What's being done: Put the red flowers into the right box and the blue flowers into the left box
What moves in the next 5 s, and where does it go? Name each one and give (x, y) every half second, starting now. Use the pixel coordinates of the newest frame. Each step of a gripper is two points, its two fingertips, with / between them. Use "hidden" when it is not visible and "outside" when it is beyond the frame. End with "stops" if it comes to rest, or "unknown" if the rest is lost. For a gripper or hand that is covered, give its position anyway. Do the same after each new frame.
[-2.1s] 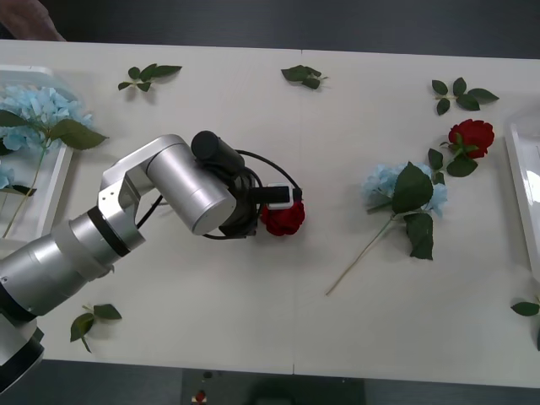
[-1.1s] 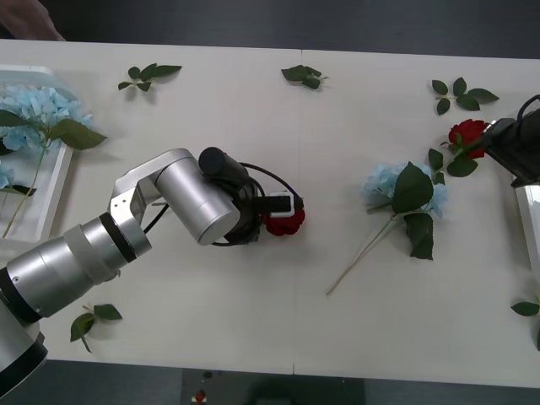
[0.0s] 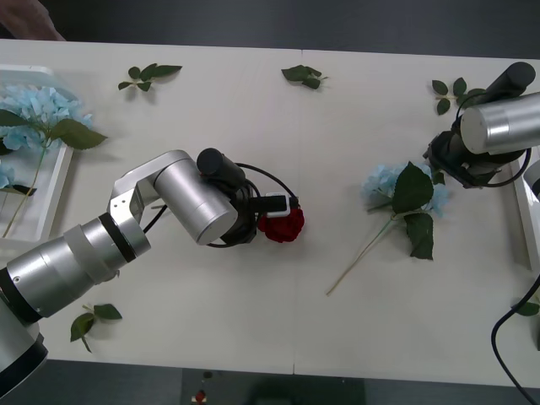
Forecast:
red rose: (240, 218) (267, 202) (294, 185) (332, 160) (380, 105) (387, 63) (383, 45) (375, 29) (372, 22) (370, 17) (387, 29)
red rose: (457, 155) (460, 156) (463, 157) (472, 150) (513, 127) hidden hidden hidden hidden hidden hidden
blue hydrangea: (398, 213) (400, 216) (401, 218) (407, 221) (447, 202) (491, 219) (502, 228) (504, 217) (502, 211) (499, 208) (499, 208)
left gripper: (243, 221)/(244, 214) (270, 203)/(269, 197) (298, 186)/(294, 180) (335, 154)/(330, 149) (371, 94)/(367, 92) (382, 26)/(378, 27) (379, 4)/(375, 5) outside outside outside (392, 0)/(387, 1)
right gripper: (452, 179)/(431, 155) (452, 176)/(437, 160) (451, 173)/(443, 165) (457, 164)/(452, 159) (504, 143)/(499, 138) outside outside outside outside outside outside

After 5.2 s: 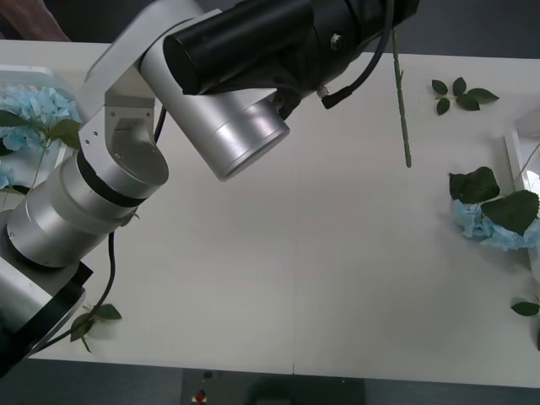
red rose: (394, 34) (434, 42) stops
left gripper: (392, 0)/(387, 1) (427, 4)/(422, 6) stops
right gripper: outside outside outside (526, 55)/(521, 57) (477, 58)/(477, 57) (449, 61)/(452, 58) (446, 64)/(449, 60) (461, 70)/(462, 63) (467, 64)/(467, 62) (446, 59)/(446, 66) (438, 56)/(439, 59)

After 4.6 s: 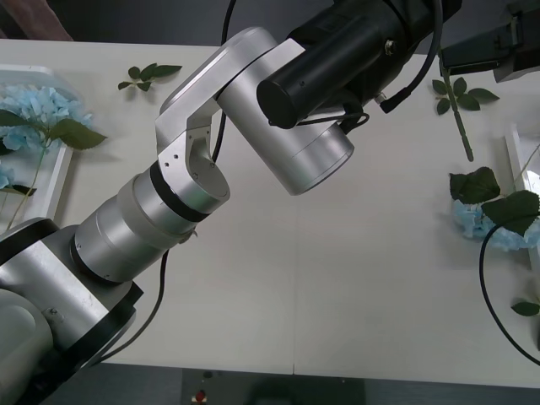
left gripper: (430, 4)/(425, 6) (430, 4)/(425, 6) (430, 4)/(425, 6) (447, 3)/(409, 8) (402, 24)/(371, 29) (356, 45)/(333, 49) (310, 67)/(295, 69) (276, 104)/(262, 85) (242, 141)/(229, 102) (233, 162)/(221, 112) (239, 171)/(229, 119)
right gripper: (442, 58)/(442, 67) (437, 55)/(438, 57) (437, 55)/(438, 57) (445, 52)/(446, 55) outside outside outside outside outside outside outside

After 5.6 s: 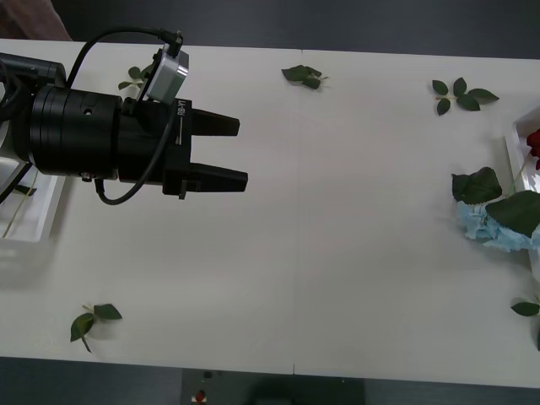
blue hydrangea: (502, 208) (502, 208) (502, 208) (499, 208) (493, 208) (492, 208) (495, 210) (498, 212) (506, 219) (530, 154) (533, 116)
right gripper: outside outside outside (519, 194)/(505, 185) (506, 196)/(486, 183) (501, 189)/(480, 176) (501, 187)/(486, 178) (500, 184)/(492, 180) (498, 188)/(492, 186) (527, 146)/(524, 141) (538, 115)/(535, 110)

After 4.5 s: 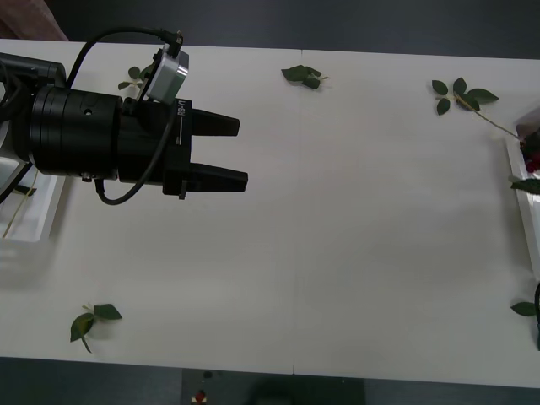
blue hydrangea: (530, 154) (533, 116) (508, 84) (486, 61) (443, 44) (376, 37) (331, 28) (319, 27) (317, 30) (277, 27) (211, 23)
left gripper: (247, 181)/(239, 127) (247, 181)/(239, 127) (247, 181)/(239, 127) (247, 181)/(239, 127) (247, 181)/(239, 127) (250, 173)/(243, 126) (277, 150)/(265, 126) (340, 128)/(316, 120) (363, 131)/(342, 126) (321, 129)/(308, 125) (256, 115)/(247, 112)
right gripper: (527, 146)/(524, 141) (538, 115)/(535, 110) (518, 93)/(514, 87) (488, 76)/(487, 75) (439, 62)/(441, 65) (373, 48)/(373, 52) (332, 30)/(333, 35) (319, 27)/(321, 33) (317, 29)/(319, 35) (318, 25)/(318, 37) (319, 18)/(318, 42)

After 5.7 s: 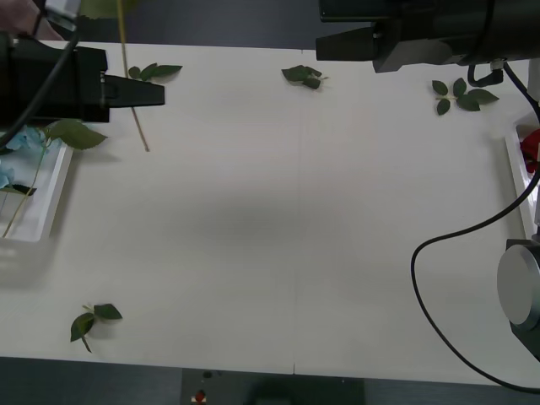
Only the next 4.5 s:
blue hydrangea: (118, 17) hidden hidden hidden (12, 165) stops
left gripper: (165, 95)/(162, 94) outside outside outside outside (10, 149)/(3, 148) (81, 153)/(66, 145) (167, 181)/(148, 156) (200, 200)/(187, 159) (192, 202)/(182, 149)
right gripper: (320, 8)/(316, 49) (374, 31)/(381, 60) (429, 53)/(445, 72) (463, 40)/(478, 84) (452, 69)/(472, 129) (464, 108)/(486, 172) (466, 118)/(488, 183) stops

